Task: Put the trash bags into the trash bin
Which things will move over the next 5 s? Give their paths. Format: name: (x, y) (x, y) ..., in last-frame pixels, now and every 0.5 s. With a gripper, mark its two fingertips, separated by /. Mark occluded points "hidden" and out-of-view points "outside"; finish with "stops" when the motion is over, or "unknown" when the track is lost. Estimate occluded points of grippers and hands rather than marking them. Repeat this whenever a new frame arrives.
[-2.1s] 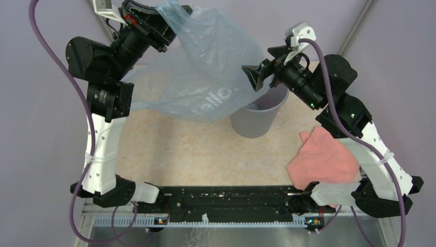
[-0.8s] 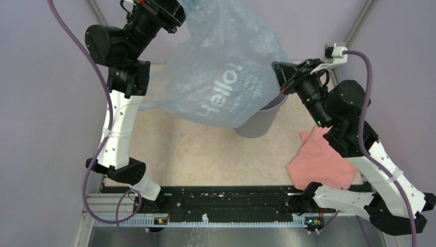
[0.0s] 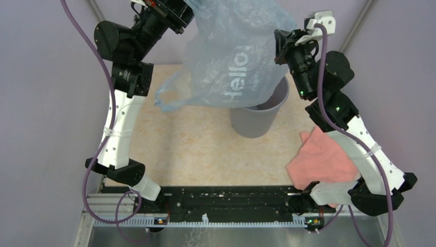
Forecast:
translucent blue trash bag: (232, 53) (232, 62) (232, 71) (235, 74) (242, 76) (253, 77) (255, 76) (252, 76) (251, 77) (249, 81) (247, 87)
robot's left gripper: outside (219, 14)/(219, 14) (229, 24)/(229, 24) (237, 32)/(237, 32) (248, 41)/(248, 41) (268, 52)/(268, 52) (273, 49)/(274, 50) (270, 45)/(282, 47) (264, 33)/(274, 38) (237, 52)/(252, 57) (205, 75)/(221, 76)
robot's right gripper: (277, 29)/(277, 29) (284, 50)/(284, 50) (257, 93)/(257, 93) (264, 81)/(275, 81) (269, 78)/(282, 78) (271, 85)/(285, 85) (263, 99)/(280, 91) (260, 99)/(263, 98) (258, 100)/(261, 99) (258, 101)/(275, 97) (290, 85)/(306, 87)

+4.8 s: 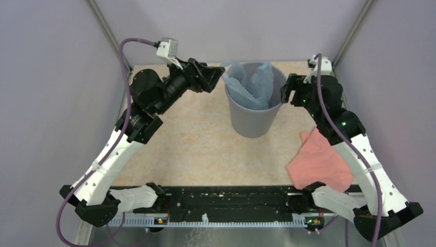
translucent blue trash bag: (249, 87) (244, 89) (240, 91) (235, 96) (230, 104) (228, 106) (228, 106) (231, 106) (236, 107) (239, 110) (240, 112)
grey trash bin: (255, 100) (251, 101) (247, 102) (243, 105) (239, 112) stops
robot's left gripper: (207, 64)/(224, 67) (199, 90)/(211, 89) (200, 95)/(209, 94) (198, 95)/(206, 93) (187, 90)/(198, 89) (180, 75)/(196, 81) (196, 83)/(208, 88) (206, 97)/(206, 97) (191, 108)/(191, 108) (186, 127)/(186, 127) (190, 134)/(190, 134)
robot's right gripper: (282, 88)/(299, 89) (284, 83)/(296, 85) (279, 86)/(284, 87) (268, 96)/(271, 97) (267, 97)/(281, 99) (259, 89)/(275, 81) (234, 95)/(248, 79) (250, 84)/(250, 84) (284, 91)/(284, 91) (308, 110)/(308, 110) (300, 118)/(301, 118)

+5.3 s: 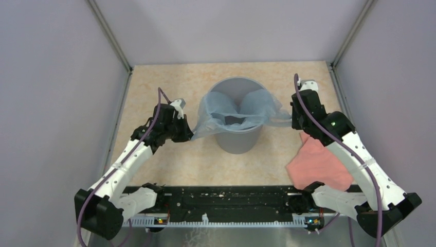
translucent blue trash bag: (239, 113) (240, 114) (239, 112) (237, 111) (236, 112) (236, 112) (237, 110) (239, 107) stops
robot's left gripper: (194, 136)/(194, 136) (195, 132)/(195, 132) (195, 122)/(195, 122) (195, 120)/(195, 120) (195, 120)/(195, 120) (195, 120)/(195, 120) (195, 119)/(195, 119) (197, 119)/(197, 119) (200, 116)/(200, 116) (201, 117)/(201, 117) (203, 122)/(203, 122)
robot's right gripper: (298, 119)/(299, 119) (302, 124)/(302, 124) (290, 113)/(309, 114) (255, 107)/(268, 100) (241, 115)/(248, 107) (241, 116)/(245, 111) (238, 99)/(238, 99) (240, 79)/(241, 79) (240, 65)/(240, 65) (242, 67)/(242, 67) (242, 70)/(258, 64)

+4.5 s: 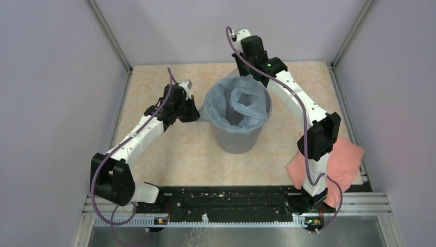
robot's left gripper: (200, 117)/(200, 117) (203, 122)/(203, 122) (204, 123)/(204, 123) (204, 123)/(204, 123) (204, 123)/(204, 123) (204, 123)/(204, 123) (204, 123)/(204, 123) (205, 123)/(205, 123) (205, 127)/(205, 127) (200, 128)/(200, 128) (196, 132)/(196, 132)
robot's right gripper: (241, 67)/(241, 67) (242, 70)/(257, 65) (236, 83)/(256, 74) (239, 102)/(249, 96) (235, 110)/(246, 102) (256, 98)/(257, 98) (286, 93)/(287, 93) (276, 108)/(276, 108) (276, 121)/(276, 121) (282, 120)/(282, 120) (286, 125)/(286, 125)

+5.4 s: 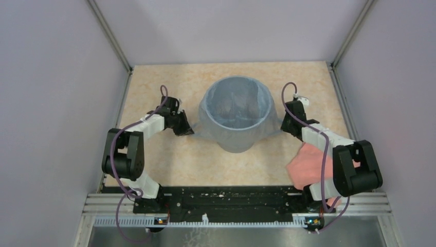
translucent blue trash bag: (238, 111) (225, 109) (226, 109) (227, 109) (227, 109) (228, 109) (236, 111) stops
grey trash bin: (238, 113) (226, 111) (225, 111) (225, 111) (225, 111) (227, 111) (235, 111) stops
robot's left gripper: (193, 133)/(193, 133) (182, 132)/(182, 132) (180, 133)/(182, 132) (175, 131)/(184, 126) (176, 126)/(184, 122) (194, 125)/(200, 124) (207, 132)/(213, 131) (201, 129)/(208, 128) (202, 132)/(206, 131) stops
robot's right gripper: (287, 126)/(287, 126) (273, 129)/(273, 129) (275, 126)/(278, 127) (276, 121)/(289, 125) (271, 97)/(286, 100) (229, 81)/(246, 77) (225, 105)/(242, 98) (232, 116)/(249, 109) (233, 118)/(249, 112) stops

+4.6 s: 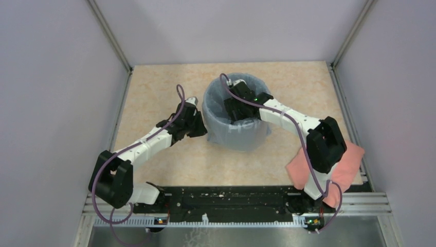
robot's right gripper: (233, 119)/(249, 113) (233, 121)/(249, 115) (233, 122)/(248, 117) (233, 124)/(248, 119) (232, 126)/(246, 120) (231, 124)/(246, 118) (235, 124)/(250, 118) (237, 130)/(246, 126) stops

